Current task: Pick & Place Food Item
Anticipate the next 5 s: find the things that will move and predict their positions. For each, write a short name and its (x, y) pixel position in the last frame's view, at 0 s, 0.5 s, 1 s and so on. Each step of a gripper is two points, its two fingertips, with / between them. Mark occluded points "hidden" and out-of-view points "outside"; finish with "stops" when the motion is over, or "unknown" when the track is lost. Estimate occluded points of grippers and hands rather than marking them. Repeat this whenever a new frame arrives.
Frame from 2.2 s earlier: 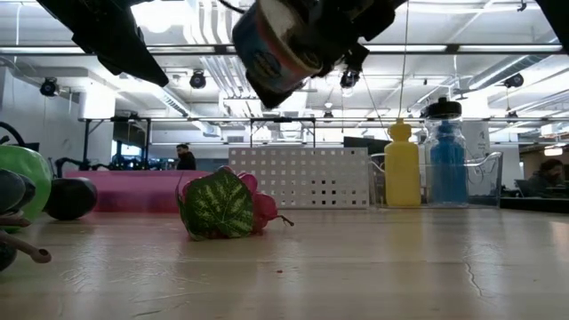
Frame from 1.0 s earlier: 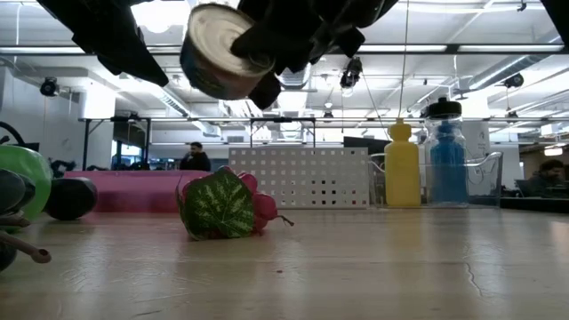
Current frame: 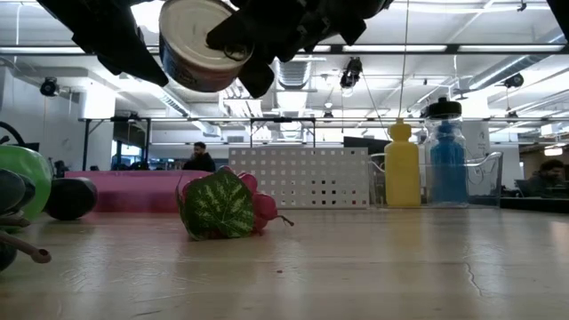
tin can with pull-tab lid: (206, 44) (204, 40) (202, 37) (202, 37) (202, 36) (202, 38) (205, 36) (215, 23) (229, 16) (231, 40) (226, 43)
robot's left gripper: (167, 83)/(166, 81) (167, 83)/(166, 81) (167, 83)/(166, 81) (171, 88)/(170, 80) (170, 90)/(169, 79) (171, 88)/(171, 77) (173, 89)/(173, 70) (172, 91)/(172, 69) (172, 92)/(172, 69) (174, 90)/(176, 64) (194, 63)/(197, 26)
robot's right gripper: (211, 45)/(205, 69) (210, 44)/(205, 68) (205, 36)/(201, 60) (206, 37)/(201, 61) (207, 35)/(202, 59) (206, 35)/(202, 60) (205, 38)/(201, 62) (218, 16)/(213, 42) outside/(224, 26) (236, 52)/(237, 69) (229, 49)/(232, 65)

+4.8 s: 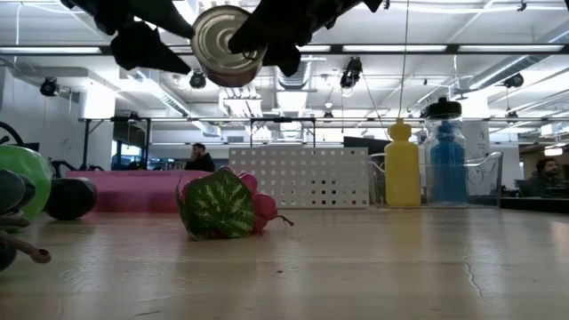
tin can with pull-tab lid: (229, 46) (223, 39) (217, 29) stops
robot's left gripper: (189, 70)/(192, 36) (199, 58)/(201, 23) (205, 48)/(206, 12) (207, 44)/(208, 15) (213, 36)/(213, 20) stops
robot's right gripper: (231, 51)/(234, 67) (225, 43)/(227, 59) (219, 28)/(221, 46) (216, 24)/(218, 41) (215, 22)/(217, 40) (212, 14)/(214, 35) (217, 8)/(217, 31) outside/(223, 22) outside/(224, 18) outside/(224, 17) outside/(224, 17)

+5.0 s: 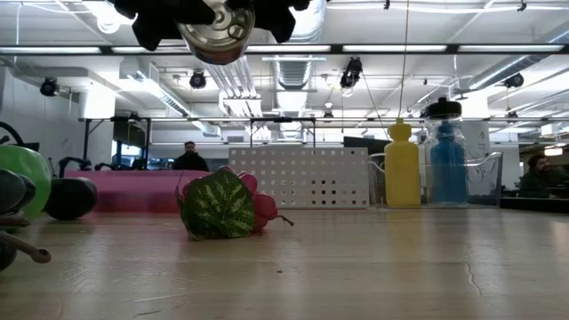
tin can with pull-tab lid: (216, 26) (217, 29) (208, 41) (191, 61) (183, 100) (183, 130) (187, 146) (188, 151) (187, 156) (185, 163) (185, 165)
robot's left gripper: (213, 36)/(213, 19) (213, 35)/(213, 19) (211, 36)/(212, 19) (185, 69)/(191, 58) (172, 108)/(180, 100) (174, 134)/(182, 125) (176, 155)/(185, 148) (179, 158)/(188, 151) (176, 161)/(187, 154) (176, 167)/(187, 159) (173, 171)/(188, 161)
robot's right gripper: outside/(224, 17) outside/(227, 9) outside outside outside outside outside outside stops

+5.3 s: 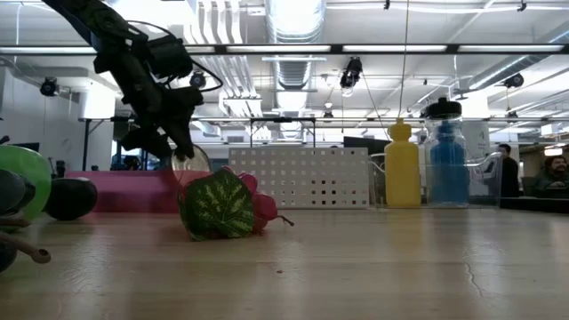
tin can with pull-tab lid: (185, 167) (181, 169) (174, 167) (178, 165) (177, 167) (171, 172) (164, 179) stops
robot's left gripper: (176, 167)/(191, 157) (169, 169)/(183, 162) (162, 165)/(175, 159) (169, 162)/(182, 154) (164, 164)/(181, 154) (149, 156)/(167, 152) (147, 157)/(164, 153) (156, 127)/(165, 115) (162, 87)/(157, 67) (166, 71)/(156, 49) (169, 83)/(159, 62)
robot's right gripper: outside outside outside outside outside outside outside outside outside/(270, 26) (280, 61)/(265, 86) (249, 110)/(241, 124)

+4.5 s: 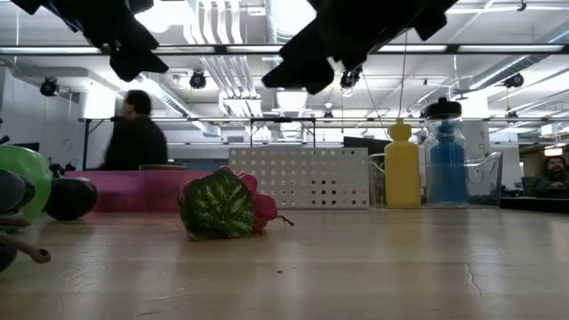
red grape bunch with green leaf: (228, 204) (228, 204) (228, 204) (228, 204) (228, 204) (228, 204) (227, 205) (225, 205) (224, 204) (236, 181) (253, 127)
robot's left gripper: (166, 71)/(156, 49) (169, 83)/(159, 62) (165, 91)/(156, 71) stops
robot's right gripper: (280, 61)/(265, 86) (249, 110)/(241, 124) (225, 158)/(223, 166) (228, 167)/(225, 173) (228, 167)/(224, 173) (227, 170)/(223, 175) (226, 172)/(221, 176) (214, 186)/(211, 188) (211, 185)/(211, 185) (212, 150)/(212, 150) (238, 90)/(238, 90)

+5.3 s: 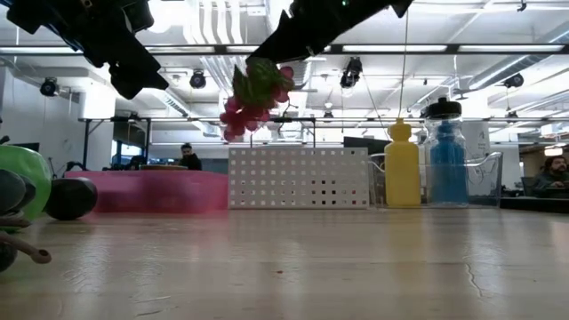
red grape bunch with green leaf: (256, 99) (273, 108) (291, 123) (298, 141) (296, 148) (295, 173) (295, 189) stops
robot's left gripper: (166, 87)/(157, 70) (166, 87)/(157, 70) (166, 87)/(157, 70) (166, 87)/(157, 71) (166, 88)/(157, 71) (166, 88)/(157, 70) (166, 88)/(157, 70) (166, 90)/(157, 73) (173, 75)/(163, 59) (177, 60)/(168, 44) (168, 49)/(156, 34)
robot's right gripper: (247, 69)/(248, 69) (268, 84)/(268, 84) (294, 102)/(294, 102) (296, 126)/(296, 126) (294, 130)/(294, 130) (293, 130)/(295, 130) (289, 130)/(299, 131) (289, 101)/(298, 102) (285, 23)/(287, 25) outside outside

